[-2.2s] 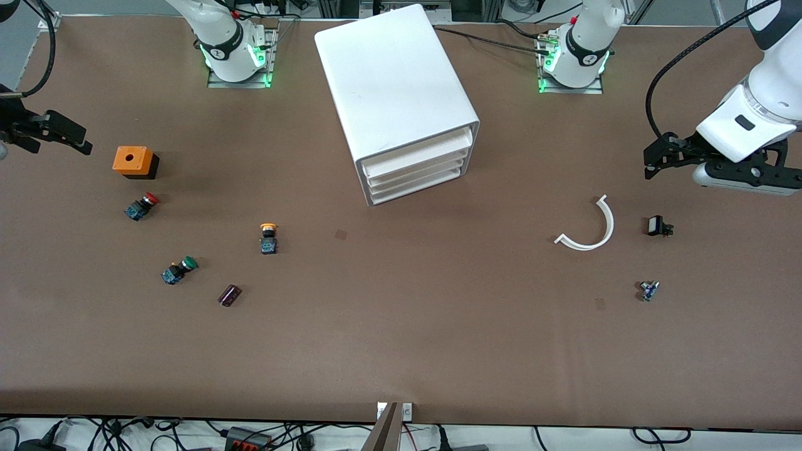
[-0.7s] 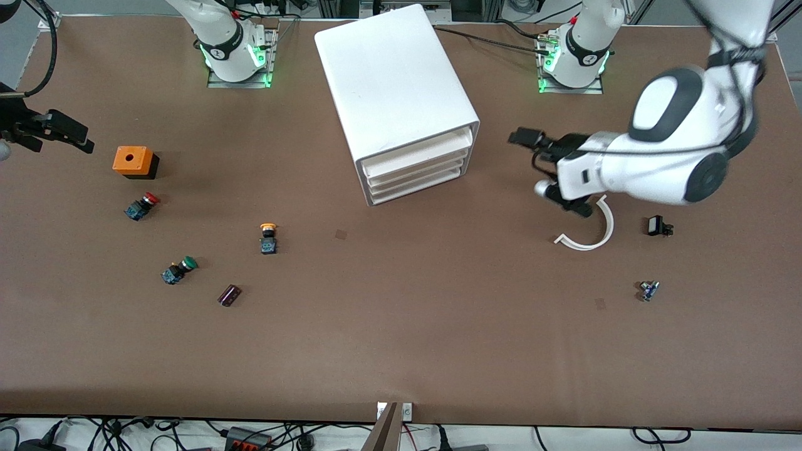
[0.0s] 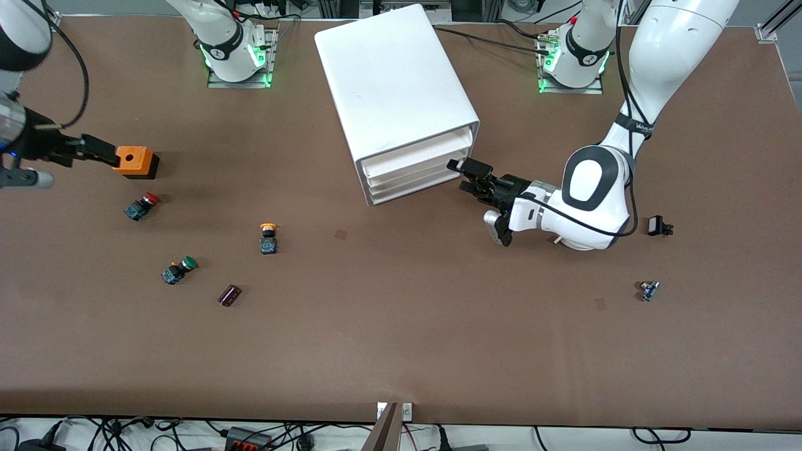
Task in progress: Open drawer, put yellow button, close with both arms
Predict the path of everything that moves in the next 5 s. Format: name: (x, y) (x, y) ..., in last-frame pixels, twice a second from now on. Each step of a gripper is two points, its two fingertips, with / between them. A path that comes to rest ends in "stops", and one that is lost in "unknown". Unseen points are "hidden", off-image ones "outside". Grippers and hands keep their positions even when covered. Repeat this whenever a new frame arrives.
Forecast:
yellow push button: (268, 238) (268, 238) (268, 238) (268, 238) (268, 238) (268, 238) (262, 243) (257, 245) (273, 225) (321, 199) (372, 188)
white plastic drawer: (399, 110) (399, 110) (399, 110) (403, 121) (421, 154) (425, 162) stops
robot's left gripper: (448, 164)/(460, 183) (437, 152)/(443, 168) (431, 150)/(432, 154) (437, 161)/(438, 164) (460, 197)/(461, 201) (470, 205)/(476, 220) (519, 220)/(540, 246) (580, 238)/(613, 269) (625, 250)/(671, 281) (651, 266)/(708, 274) (652, 258)/(706, 261)
robot's right gripper: (71, 162)/(116, 162) (153, 202)/(191, 198) (210, 233)/(244, 224) (235, 239)/(267, 231) (250, 241)/(281, 233) (256, 242)/(275, 238) (259, 242)/(272, 239) (246, 248)/(262, 247) (258, 225)/(273, 229) (319, 193)/(334, 202) (373, 185)/(385, 197)

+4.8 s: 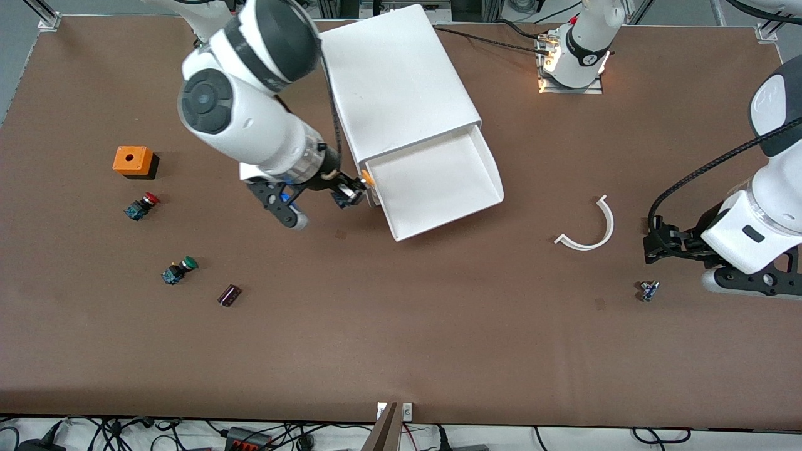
yellow push button: (355, 189) (406, 185) (421, 185) (435, 185) stops
robot's left gripper: (648, 259)/(702, 263) (651, 258)/(703, 260) (650, 258)/(702, 260) (651, 256)/(704, 258) (652, 256)/(704, 257) (651, 254)/(703, 256) (642, 239)/(692, 241) (583, 231)/(631, 233) (488, 250)/(529, 244) (447, 240)/(484, 227) (442, 235)/(477, 223)
robot's right gripper: (350, 185)/(363, 196) (400, 181)/(410, 194) (423, 181)/(431, 195) (431, 177)/(438, 191) (425, 171)/(438, 200) (401, 179)/(413, 215) (327, 193)/(343, 232) (240, 223)/(264, 257) (163, 234)/(193, 260) (83, 221)/(119, 239) outside/(47, 191)

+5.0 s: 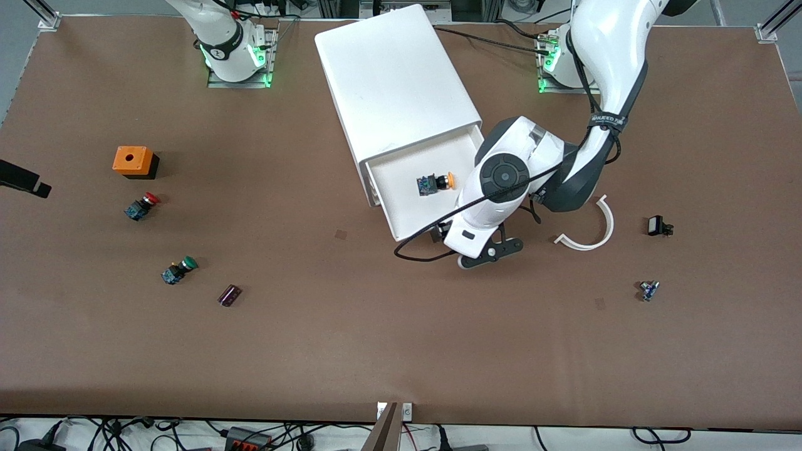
white plastic drawer: (425, 162) (414, 141) (404, 119) (399, 110) stops
robot's left gripper: (443, 236)/(478, 224) (421, 202)/(457, 193) (411, 173)/(446, 166) (405, 164)/(440, 156) (405, 163)/(440, 156) (437, 203)/(475, 194) (517, 238)/(560, 233) (575, 224)/(624, 223) (654, 177)/(705, 180) (656, 161)/(706, 163) (653, 163)/(704, 166)
robot's right gripper: (1, 185)/(48, 193) (11, 179)/(62, 184) (26, 165)/(75, 170) (36, 156)/(84, 161) stops

